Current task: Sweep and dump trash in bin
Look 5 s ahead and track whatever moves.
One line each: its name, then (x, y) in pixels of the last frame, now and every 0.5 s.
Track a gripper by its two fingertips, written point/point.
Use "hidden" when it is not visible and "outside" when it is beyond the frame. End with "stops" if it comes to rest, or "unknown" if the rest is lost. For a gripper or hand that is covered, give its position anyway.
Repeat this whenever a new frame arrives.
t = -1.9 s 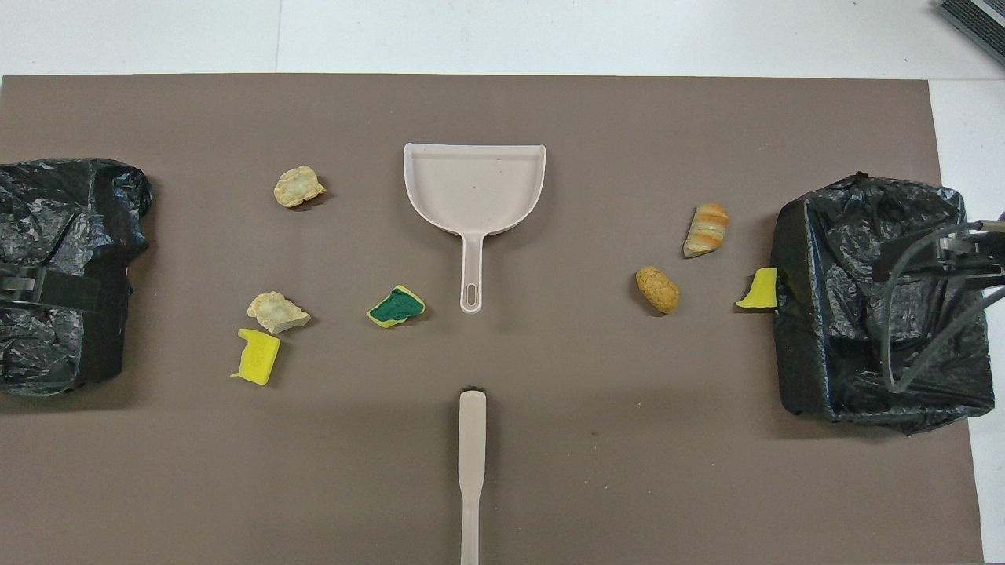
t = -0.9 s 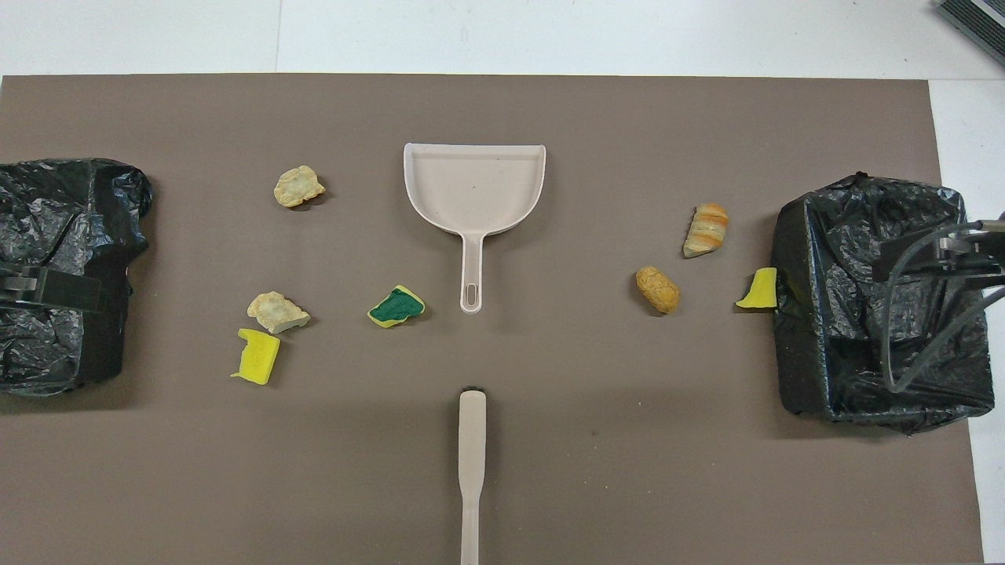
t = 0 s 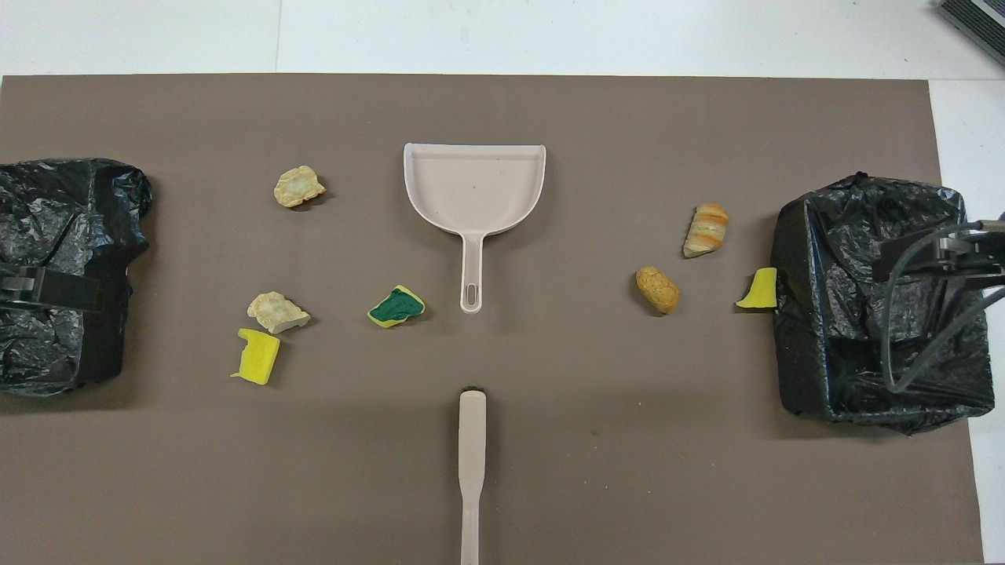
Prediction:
beige dustpan: (474, 204) (474, 204) (474, 204) (474, 204) (474, 204) (474, 204) (474, 204) (474, 204) (474, 204) (474, 204) (494, 189)
robot's left gripper: (93, 300)/outside (94, 300)/outside (101, 301)/(6, 294) (178, 311)/(86, 303) (296, 355)/(213, 345) (366, 430)/(289, 422) (420, 476)/(347, 468) (463, 512)/(393, 508) (482, 539)/(417, 535) (495, 540)/(434, 537) (479, 537)/(451, 535)
robot's right gripper: (970, 278)/(882, 270) (970, 278)/(882, 270) (973, 279)/(884, 270) (968, 276)/(880, 272) (874, 252)/(792, 255) (714, 236)/(647, 241) (590, 256)/(526, 254) (513, 252)/(454, 245) (489, 264)/(441, 260) (486, 272)/(453, 271) (492, 260)/(473, 259)

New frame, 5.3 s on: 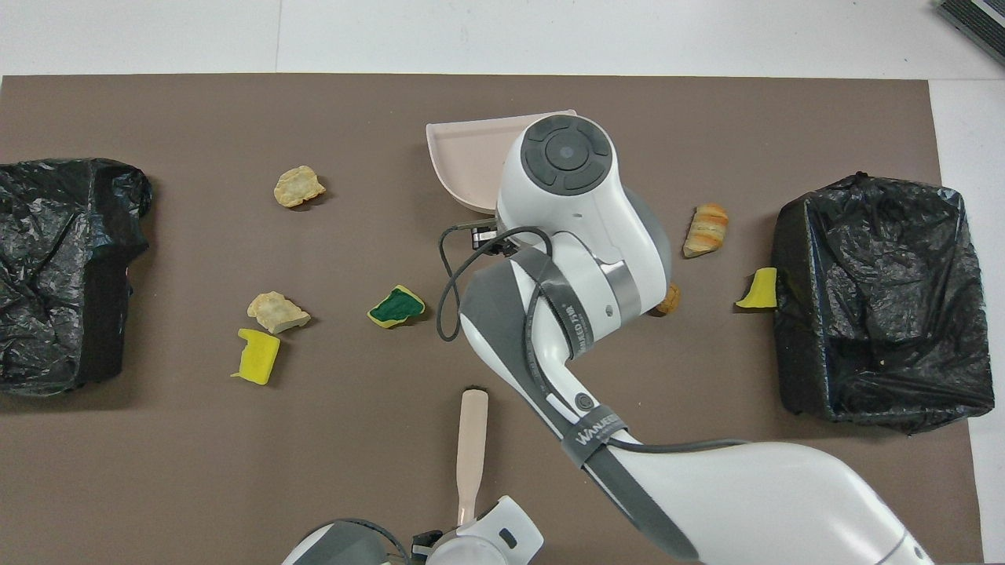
beige dustpan: (507, 179) (518, 170) (570, 228) (570, 247) (533, 324) (537, 334) (537, 340) stops
beige hand brush: (470, 480) (459, 483) (324, 465) (295, 456) (216, 403) (221, 382) (245, 370) (310, 364) (402, 384) (470, 408) (453, 394)
angular bread piece: (278, 312) (278, 312) (278, 312) (278, 312) (278, 312) (278, 312) (290, 311) (355, 309) (449, 328) (518, 349) (520, 351)
yellow sponge piece: (257, 356) (257, 356) (257, 356) (257, 356) (255, 356) (248, 352) (268, 345) (340, 338) (441, 356) (521, 378) (524, 379)
green and yellow sponge piece: (397, 306) (397, 306) (397, 306) (397, 306) (397, 306) (397, 306) (397, 306) (407, 308) (474, 325) (553, 361) (556, 361)
robot's left gripper: (474, 536)/(457, 535) (429, 539)/(410, 540) (342, 511)/(323, 518) (268, 473)/(249, 483) (237, 436)/(219, 444) (247, 411)/(231, 418) (275, 399)/(258, 401) (329, 404)/(313, 403) (409, 432)/(394, 428) (471, 458)/(455, 453) (442, 435)/(426, 433)
robot's right gripper: (527, 247)/(507, 249) (593, 236)/(574, 245) (669, 255)/(659, 273) (637, 309)/(633, 330) (622, 321)/(621, 341) (624, 326)/(624, 347) stops

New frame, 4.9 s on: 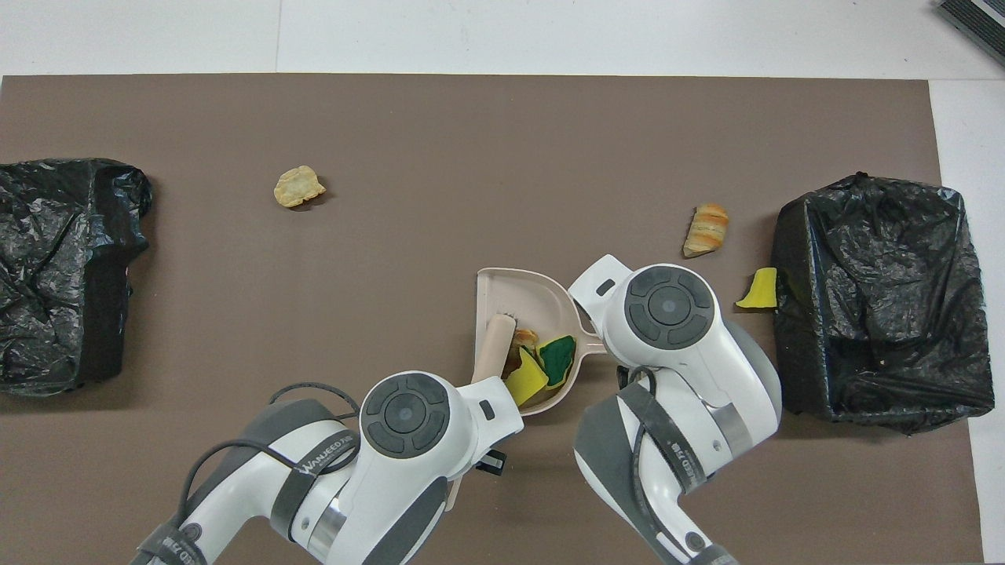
beige dustpan: (539, 342) (539, 342) (539, 342) (539, 342) (539, 342) (539, 342) (539, 342) (539, 342) (538, 342) (525, 326) (517, 303)
beige hand brush: (476, 408) (401, 359) (330, 299) (250, 241) (241, 219) (266, 231) (321, 261) (367, 299) (453, 371) (425, 345) (390, 356)
rounded bread piece: (298, 187) (298, 187) (298, 187) (298, 187) (298, 187) (326, 199) (380, 225) (425, 264) (513, 330) (494, 307) (486, 279)
angular bread piece: (521, 350) (517, 353) (517, 353) (517, 353) (517, 353) (517, 353) (517, 353) (517, 354) (519, 368) (502, 349) (491, 323)
yellow sponge piece: (525, 378) (523, 380) (523, 380) (523, 380) (523, 380) (523, 380) (523, 380) (523, 380) (530, 390) (512, 372) (500, 348)
green and yellow sponge piece: (556, 361) (556, 361) (556, 361) (556, 361) (556, 361) (556, 361) (556, 361) (556, 361) (555, 365) (540, 350) (532, 328)
robot's left gripper: (455, 446)/(439, 442) (409, 403)/(392, 403) (337, 335)/(319, 335) (251, 286)/(234, 285) (235, 264)/(219, 260) (242, 262)/(227, 257) (306, 302)/(292, 295) (409, 386)/(397, 377) (437, 411)/(424, 402) (408, 378)/(391, 373) (383, 410)/(364, 409)
robot's right gripper: (623, 333)/(623, 353) (624, 333)/(623, 353) (624, 333)/(623, 353) (624, 333)/(623, 353) (624, 333)/(623, 353) (624, 333)/(623, 353) (624, 333)/(623, 353) (624, 333)/(624, 353) (625, 333)/(625, 353) (608, 320)/(606, 340) (608, 308)/(604, 327)

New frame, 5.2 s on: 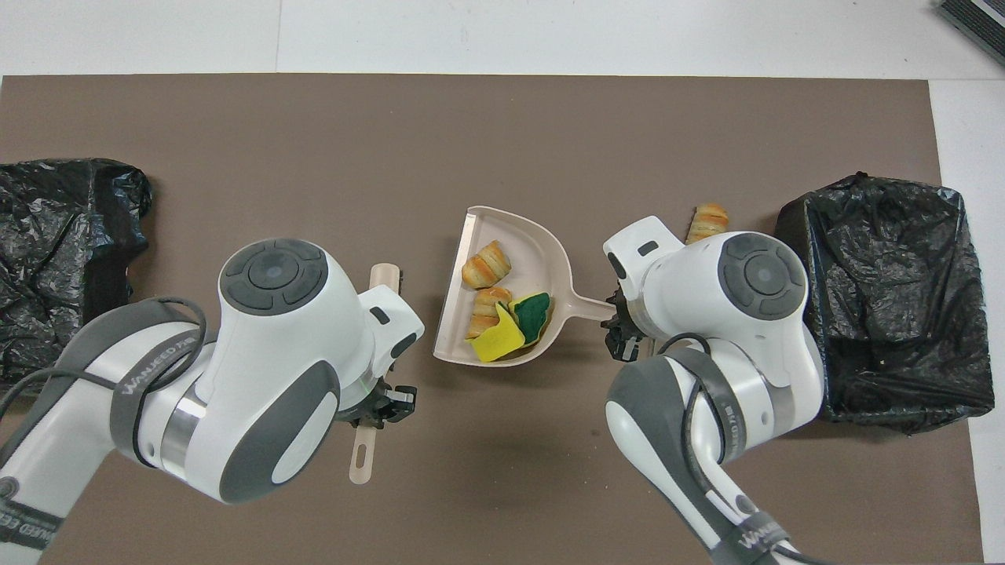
beige dustpan: (515, 290) (579, 262) (654, 254) (813, 258) (888, 272) (953, 290) (985, 298) (991, 298) stops
beige hand brush: (374, 372) (381, 462) (403, 472) (435, 493) (438, 493) stops
rounded bread piece: (485, 265) (546, 236) (618, 228) (770, 229) (845, 242) (904, 262) (885, 260) (859, 254) stops
angular bread piece: (488, 311) (549, 284) (621, 278) (772, 280) (847, 295) (910, 313) (908, 318) (865, 317) (846, 317) stops
yellow sponge piece: (498, 336) (561, 310) (637, 303) (793, 306) (870, 321) (930, 340) (929, 346) (888, 357) (879, 365) (891, 366) (892, 366)
green and yellow sponge piece: (531, 317) (596, 292) (668, 284) (822, 285) (898, 300) (962, 318) (975, 323) (953, 322) (941, 320) stops
robot's left gripper: (372, 437)/(353, 437) (387, 517)/(369, 516) (419, 534)/(401, 535) (449, 554)/(432, 556) (447, 555)/(430, 556) (443, 545)/(412, 548) (423, 488)/(355, 497) (334, 402)/(257, 410) (249, 326)/(169, 332) (230, 287)/(147, 286) (200, 281)/(115, 275)
robot's right gripper: (628, 292)/(625, 312) (693, 271)/(690, 292) (807, 259)/(805, 280) (915, 265)/(913, 286) outside outside outside outside outside outside outside

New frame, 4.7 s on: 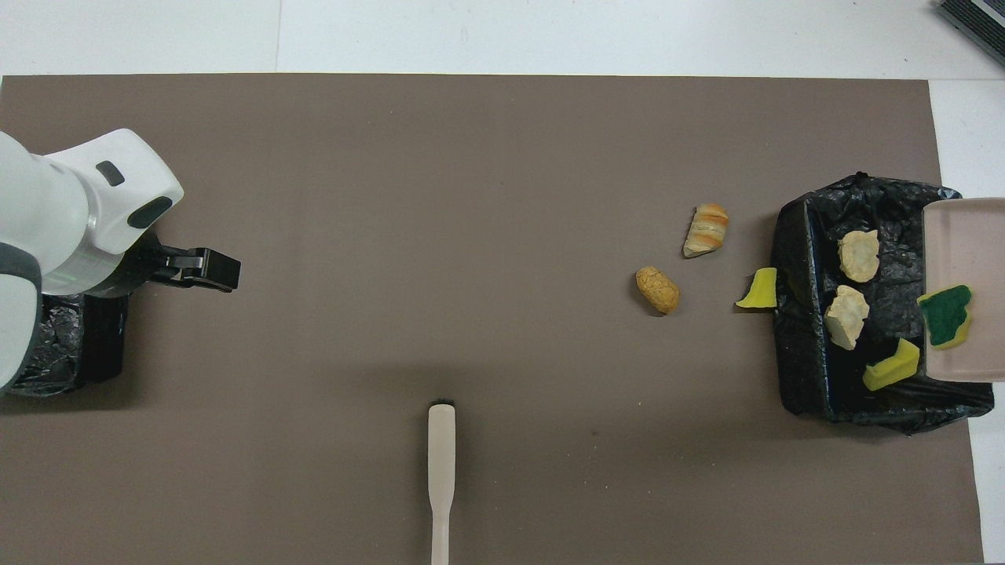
beige dustpan: (994, 292) (996, 297) (974, 294) (854, 262) (743, 233) (634, 214) (529, 221) (465, 222) (455, 208) (454, 217) (454, 217)
green and yellow sponge piece: (945, 315) (945, 322) hidden (912, 319) hidden (914, 317) stops
robot's left gripper: (221, 280)/(137, 275) (195, 280)/(109, 271) (179, 285)/(91, 275) (155, 288)/(69, 271) (155, 288)/(69, 270) (157, 288)/(71, 270) (156, 289)/(69, 271) (154, 286)/(67, 268) (153, 284)/(65, 270) (153, 283)/(65, 270) (145, 282)/(56, 270)
robot's right gripper: outside outside outside (991, 308)/(976, 330) (824, 312)/(802, 323) (682, 290)/(661, 297) (545, 300)/(524, 302) (461, 299)/(441, 298) (463, 280)/(440, 279) (471, 285)/(424, 283) (438, 336)/(374, 334)

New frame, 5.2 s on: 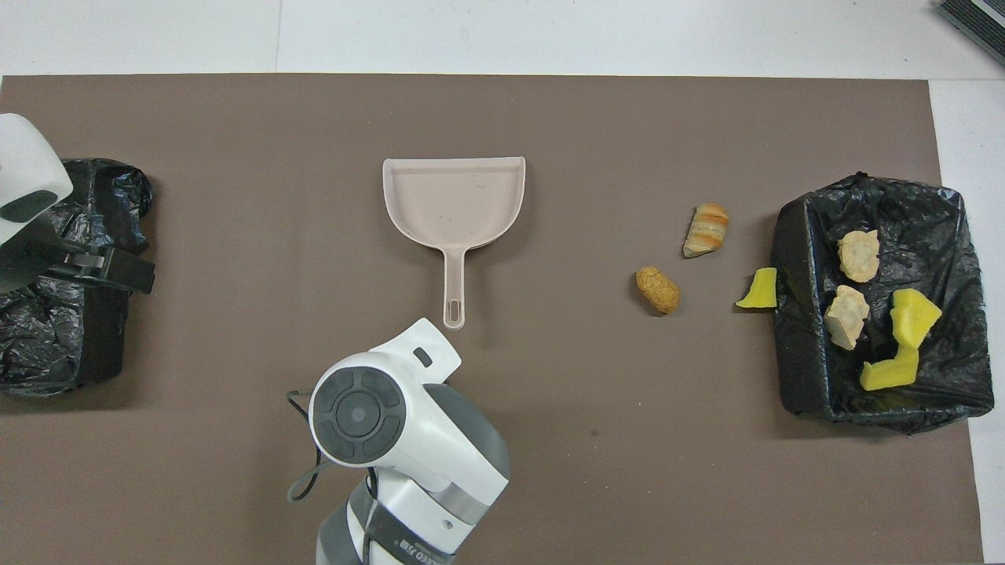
beige dustpan: (454, 217) (454, 217) (454, 217) (454, 217) (454, 217) (454, 217) (454, 217) (451, 213) (440, 202) (435, 217) (435, 246)
beige hand brush: (441, 488) (441, 488) (441, 488) (441, 488) (441, 488) (458, 481) (494, 466) (573, 428) (643, 362) (725, 307) (771, 300)
robot's left gripper: (143, 282)/(54, 270) (145, 283)/(57, 271) (221, 276)/(140, 265) (334, 276)/(261, 268) (420, 277)/(358, 272) (482, 287)/(424, 289) (488, 285)/(432, 289) (474, 283)/(445, 285) (445, 264)/(426, 264) (388, 282)/(372, 271) (346, 298)/(339, 280)
robot's right gripper: (423, 381)/(358, 378) (447, 466)/(385, 458) (472, 519)/(413, 507) (475, 549)/(420, 543) (466, 551)/(428, 551) (465, 541)/(449, 543) (503, 514)/(486, 516) (586, 474)/(567, 475) (650, 402)/(631, 401) (746, 343)/(727, 346) (820, 335)/(801, 339)

